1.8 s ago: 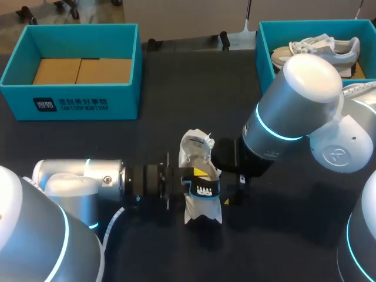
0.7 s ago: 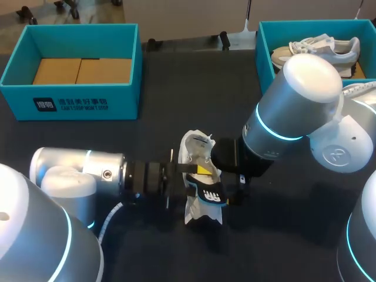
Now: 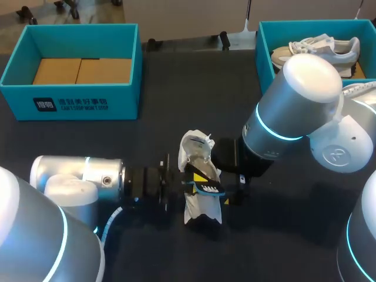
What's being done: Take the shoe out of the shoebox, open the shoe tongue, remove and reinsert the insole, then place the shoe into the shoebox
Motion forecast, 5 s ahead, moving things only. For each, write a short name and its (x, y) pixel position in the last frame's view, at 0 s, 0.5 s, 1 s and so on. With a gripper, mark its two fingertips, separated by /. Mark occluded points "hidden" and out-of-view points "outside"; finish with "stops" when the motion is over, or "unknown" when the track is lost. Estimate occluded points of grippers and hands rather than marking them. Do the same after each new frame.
robot's left gripper: (207, 182)/(206, 185) (209, 177)/(209, 185) (210, 178)/(210, 185) (206, 181)/(206, 184) (208, 175)/(208, 180) (210, 176)/(209, 184) (209, 179)/(209, 181) (212, 174)/(212, 182) (212, 183)/(212, 185) (212, 179)/(212, 181) (211, 172)/(210, 186)

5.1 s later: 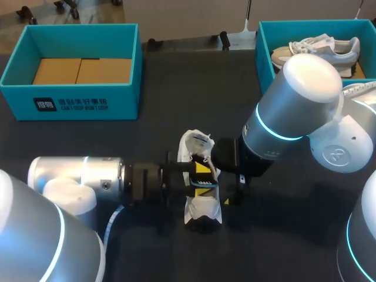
robot's left gripper: (210, 172)/(209, 187) (207, 182)/(207, 185) (211, 175)/(210, 179) (204, 170)/(202, 185) (208, 178)/(207, 187) (213, 182)/(212, 184) (210, 171)/(207, 187) (202, 169)/(196, 186) (189, 172)/(180, 191) (172, 177)/(162, 190) (141, 172)/(140, 172)
robot's right gripper: (229, 203)/(228, 174) (229, 203)/(228, 174) (229, 203)/(228, 174) (229, 203)/(228, 174) (229, 203)/(228, 174) (229, 203)/(228, 174) (229, 203)/(228, 174) (233, 198)/(232, 169) (266, 183)/(261, 155) (281, 177)/(274, 151) (281, 177)/(274, 151)

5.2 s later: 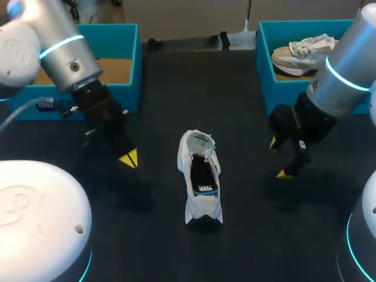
robot's left gripper: (135, 166)/(134, 167) (145, 169)/(144, 170) (173, 164)/(172, 164) (187, 172)/(187, 172) (194, 176)/(194, 176) (204, 193)/(204, 193) (205, 206)/(205, 206) (211, 192)/(210, 193) (216, 198)/(216, 198) (209, 197)/(208, 198) (210, 191)/(210, 191)
robot's right gripper: (281, 177)/(274, 151) (286, 173)/(281, 147) (317, 165)/(315, 140) stops

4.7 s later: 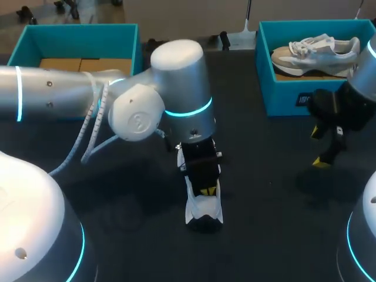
robot's left gripper: (209, 194)/(209, 194) (210, 193)/(209, 193) (209, 191)/(209, 191) (210, 191)/(209, 191) (212, 199)/(212, 199) (206, 187)/(206, 187) (212, 195)/(211, 195) (212, 201)/(211, 201) (208, 207)/(207, 207) (209, 193)/(209, 193) (202, 197)/(201, 197)

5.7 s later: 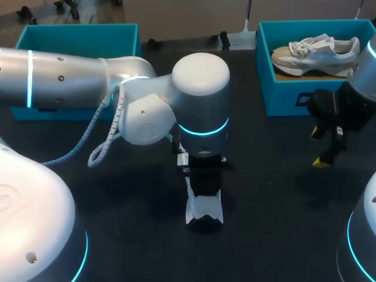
robot's left gripper: (206, 190)/(206, 190) (199, 177)/(199, 177) (205, 177)/(193, 178) (217, 173)/(185, 178) (216, 163)/(184, 169) (213, 149)/(181, 156) (203, 126)/(173, 132) (207, 126)/(187, 129) (211, 146)/(196, 147) (210, 148)/(197, 149) (208, 158)/(198, 159)

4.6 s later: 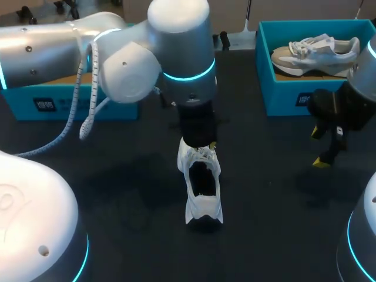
robot's left gripper: (209, 146)/(197, 147) (209, 163)/(199, 164) (206, 166)/(197, 166) (207, 160)/(196, 162) (209, 147)/(179, 162) (210, 158)/(184, 180) (207, 158)/(194, 185) (207, 177)/(206, 209) (207, 187)/(210, 217) (207, 200)/(213, 231) (207, 201)/(213, 231)

